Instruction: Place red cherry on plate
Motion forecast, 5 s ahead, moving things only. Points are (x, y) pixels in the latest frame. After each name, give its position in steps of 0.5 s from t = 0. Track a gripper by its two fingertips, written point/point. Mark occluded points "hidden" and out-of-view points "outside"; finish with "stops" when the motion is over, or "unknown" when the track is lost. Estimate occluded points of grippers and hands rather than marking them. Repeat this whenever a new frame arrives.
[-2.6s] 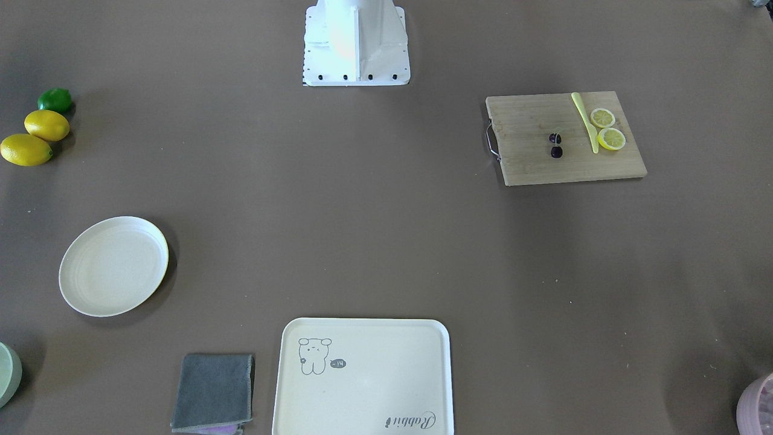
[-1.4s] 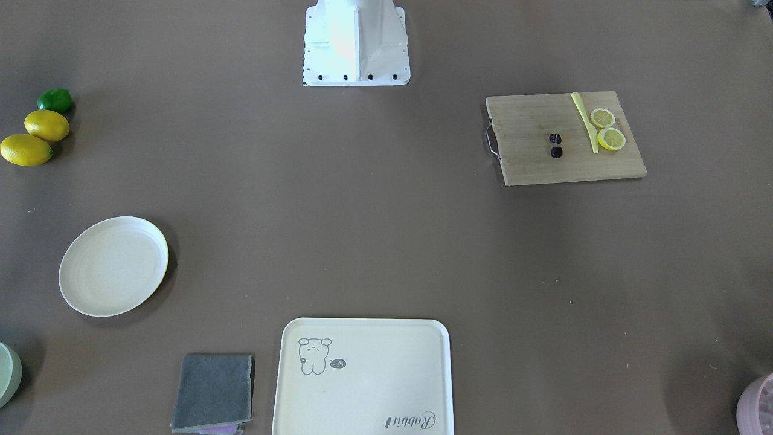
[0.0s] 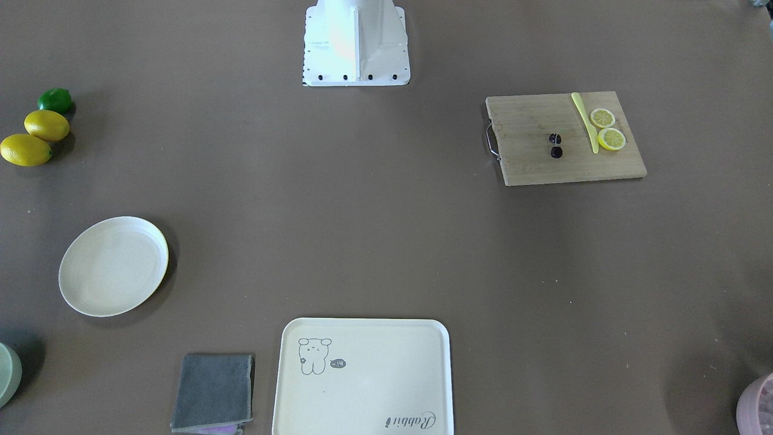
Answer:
round white plate: (114, 266) (114, 266) (114, 265) (125, 261) (231, 246) (329, 232) (362, 217) (379, 210) stops
robot's left gripper: outside outside outside outside outside outside outside outside (738, 163)/(695, 149) (635, 145)/(596, 134) (583, 142)/(546, 135)
robot's right gripper: outside (59, 243)/(19, 247) (83, 259)/(56, 260) (78, 259)/(76, 259) (159, 250)/(157, 250) (289, 224)/(287, 224) (332, 200)/(330, 200) (336, 195)/(305, 196) (260, 203)/(211, 205) (107, 216)/(48, 226) outside

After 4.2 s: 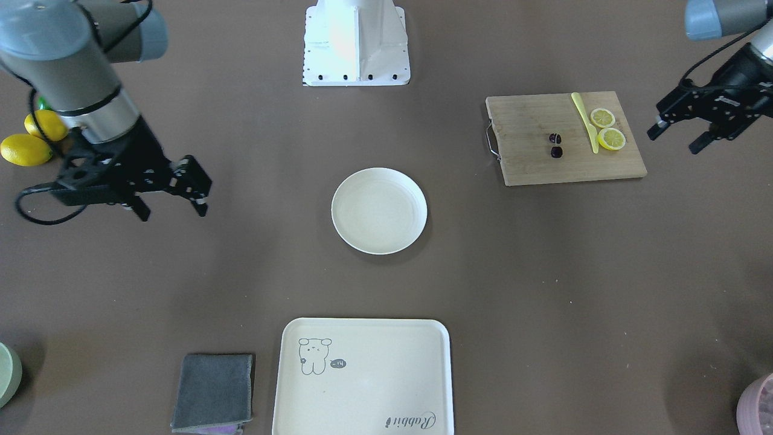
pair of dark red cherries: (556, 145) (556, 145) (556, 145) (555, 145) (545, 143) (534, 141) (469, 171) (427, 198) (397, 221) (384, 231) (384, 231)
robot's left gripper: (689, 150)/(649, 137) (606, 145)/(568, 137) (574, 139)/(543, 132) (569, 134)/(547, 130) (560, 131)/(559, 131) (545, 125)/(544, 125) (474, 154)/(473, 153) (408, 188)/(407, 188) (399, 194)/(378, 190) (441, 185)/(400, 180) (602, 186)/(549, 180)
robot's right gripper: (200, 213)/(147, 218) (43, 211)/outside outside outside outside outside outside outside outside outside outside

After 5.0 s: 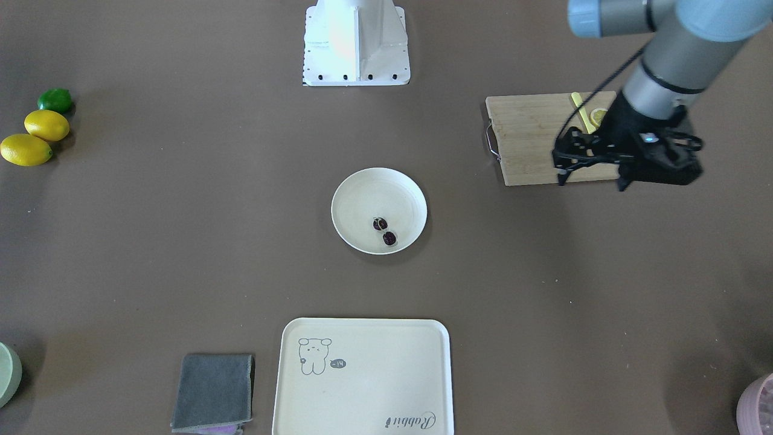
robot's left gripper: (613, 186)/(559, 180) outside outside outside outside outside outside stops

